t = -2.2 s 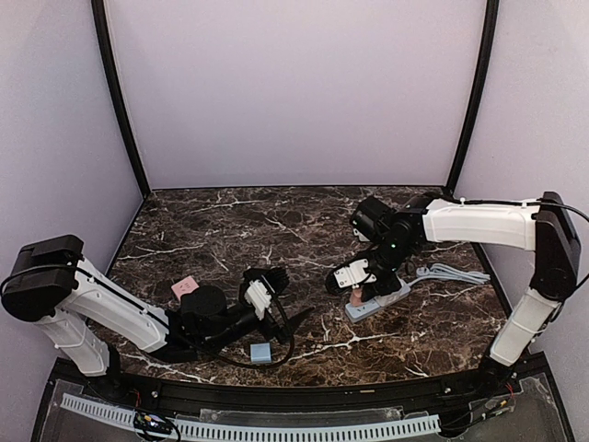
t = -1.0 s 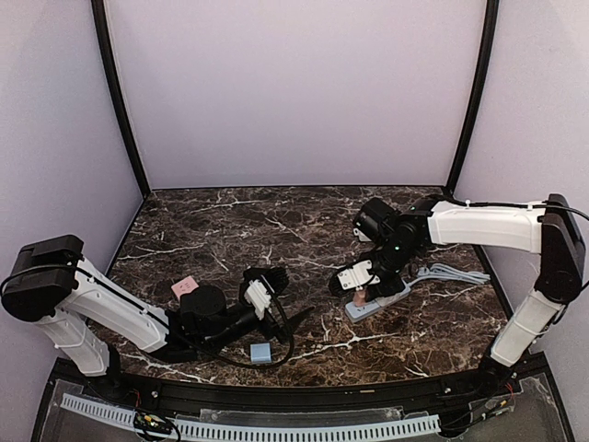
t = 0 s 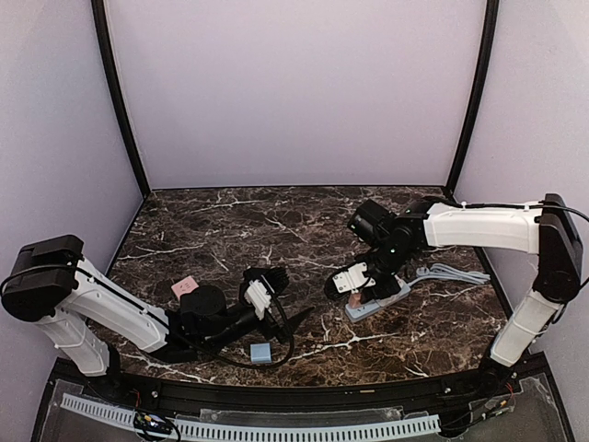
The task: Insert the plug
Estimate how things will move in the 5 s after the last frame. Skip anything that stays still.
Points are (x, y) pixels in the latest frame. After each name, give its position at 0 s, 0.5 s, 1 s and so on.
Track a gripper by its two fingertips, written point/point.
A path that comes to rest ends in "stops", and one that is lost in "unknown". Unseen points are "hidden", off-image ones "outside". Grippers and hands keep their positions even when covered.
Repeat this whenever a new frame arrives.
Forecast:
robot's left gripper: (284, 271)/(313, 308) (284, 271)/(313, 308) (284, 271)/(313, 308) (284, 271)/(313, 308) (284, 271)/(313, 308) (284, 271)/(313, 308) (284, 271)/(313, 308) (284, 271)/(312, 308) (284, 271)/(313, 308) (287, 275)/(314, 312) (314, 282)/(338, 319)
robot's right gripper: (363, 301)/(359, 292) (363, 299)/(359, 291) (364, 300)/(360, 292) (365, 300)/(361, 292) (364, 302)/(360, 293) (363, 302)/(359, 294) (362, 304)/(358, 296) (361, 304)/(357, 296) (364, 301)/(350, 263) (356, 283)/(360, 240) (360, 237)/(393, 219)

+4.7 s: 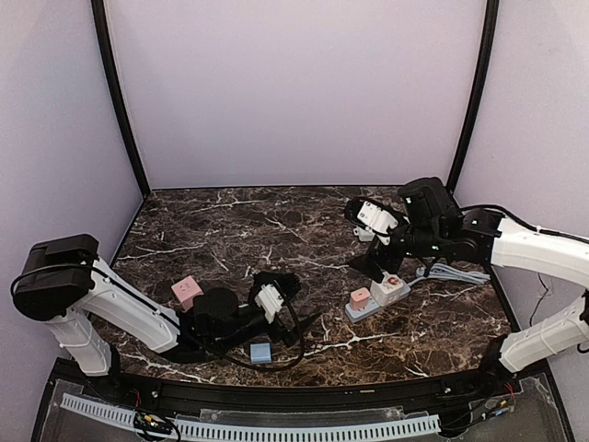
blue power strip with cord: (377, 301) (377, 301) (377, 301) (377, 301) (368, 300) (349, 297) (282, 271) (225, 255) (192, 259) (179, 263) (179, 266)
white cube adapter: (387, 288) (387, 288) (387, 288) (387, 288) (377, 287) (357, 286) (289, 257) (230, 238) (193, 243) (177, 245) (177, 250)
pink cube adapter: (187, 292) hidden (189, 296) (189, 297) hidden hidden hidden (189, 300) (180, 307) stops
robot's left gripper: (293, 277)/(320, 314) (326, 285)/(348, 322) (335, 282)/(352, 315) (350, 288)/(364, 319) (355, 300)/(361, 310) (323, 300)/(330, 312) (256, 278)/(267, 287) (205, 260)/(218, 265) (177, 270)/(191, 271) (169, 275)/(187, 274) (163, 266)/(197, 264)
robot's right gripper: (350, 263)/(369, 227) (373, 225)/(409, 216) (393, 218)/(428, 215) (402, 214)/(436, 212) (403, 215)/(437, 213) (400, 217)/(434, 214) (395, 219)/(430, 216) (388, 225)/(422, 221) (386, 222)/(419, 218) (387, 222)/(420, 218) (379, 226)/(413, 224)

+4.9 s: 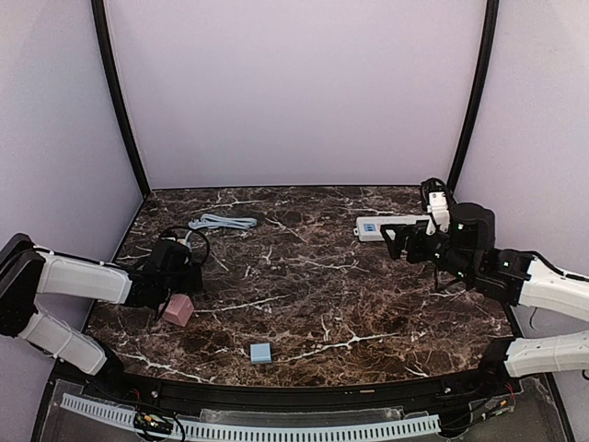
white power strip with colorful sockets: (399, 227) (399, 227) (399, 227) (399, 227) (400, 224) (400, 222) (401, 223) (403, 227) (385, 253) (366, 273) (351, 288)
robot's left gripper: (163, 273)/(197, 271) (162, 250)/(196, 247) (173, 250)/(206, 251) (180, 251)/(212, 254) (181, 255)/(213, 258) (184, 255)/(215, 259) (189, 258)/(220, 262) (190, 262)/(220, 267) (191, 262)/(221, 267) (196, 267)/(225, 272) (205, 276)/(233, 284)
robot's right gripper: (383, 227)/(416, 223) (391, 201)/(423, 211) (428, 207)/(448, 229) (427, 211)/(445, 233) (426, 212)/(439, 228) (405, 214)/(418, 226) (385, 220)/(409, 237) (389, 227)/(412, 239) (380, 248)/(406, 257) (332, 297)/(364, 295) (323, 319)/(355, 312)

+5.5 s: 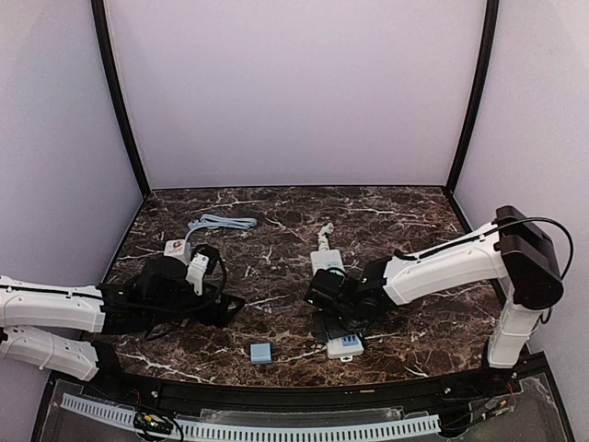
small blue plug: (260, 353) (260, 353) (260, 353) (263, 354) (267, 356) (270, 358) (270, 359) (282, 351) (306, 336) (321, 327) (326, 324)
robot's left gripper: (217, 290)/(244, 302) (231, 318)/(253, 337) (246, 344)/(266, 370) (252, 347)/(266, 377) (258, 353)/(267, 377) (259, 357)/(267, 377) (260, 359)/(266, 373) (269, 354)/(276, 369) (298, 330)/(305, 345) (317, 319)/(322, 337) (319, 313)/(324, 331)
robot's right gripper: (322, 331)/(360, 321) (337, 304)/(375, 292) (353, 289)/(387, 275) (354, 296)/(385, 281) (358, 297)/(386, 281) (359, 298)/(387, 282) (359, 297)/(387, 283) (363, 285)/(393, 280) (361, 287)/(389, 283) (354, 287)/(379, 291) (347, 297)/(369, 306)

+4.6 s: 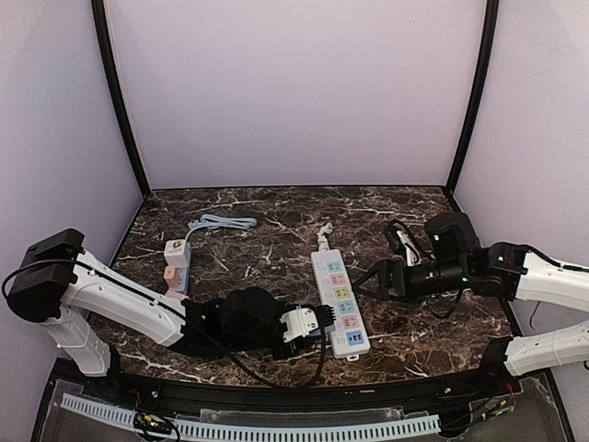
small blue plug: (322, 327) (328, 323) (333, 328) (335, 330) (334, 330) (335, 323) (344, 305) (352, 308) (354, 314) stops
robot's left gripper: (316, 317)/(321, 335) (319, 314)/(324, 332) (327, 320)/(331, 338) (328, 322)/(332, 340) (328, 321)/(332, 340) (323, 308)/(335, 349) (301, 288)/(323, 329) (256, 265)/(290, 292) (248, 263)/(282, 286) stops
robot's right gripper: (354, 288)/(378, 293) (346, 301)/(366, 310) (329, 323)/(348, 326) (322, 326)/(338, 328) (324, 328)/(334, 329) (326, 327)/(333, 327) (337, 305)/(345, 304) (348, 306)/(357, 305) (348, 315)/(357, 314) stops

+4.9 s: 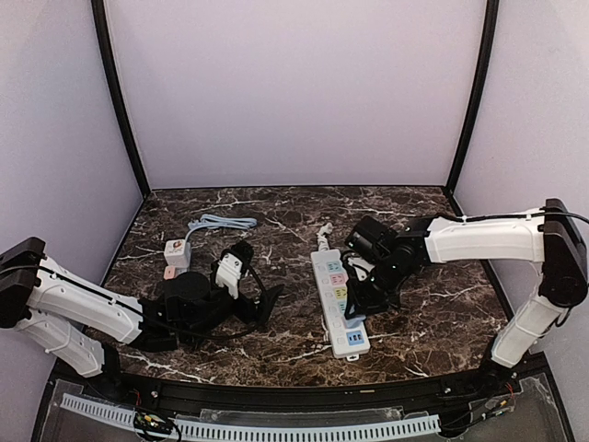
robot's left gripper: (248, 263)/(283, 286) (248, 262)/(282, 285) (247, 262)/(281, 284) (247, 262)/(281, 285) (246, 262)/(280, 284) (244, 260)/(279, 282) (244, 261)/(279, 282) (238, 260)/(274, 280) (192, 266)/(232, 274) (150, 275)/(188, 275) (155, 284)/(190, 284)
robot's right gripper: (349, 315)/(358, 315) (345, 316)/(355, 314) (344, 317)/(354, 314) (343, 318)/(353, 315) (342, 319)/(352, 316) (343, 320)/(353, 318) (324, 319)/(360, 311) (323, 274)/(365, 268) (331, 276)/(371, 268) (330, 282)/(367, 272) (332, 291)/(367, 279)

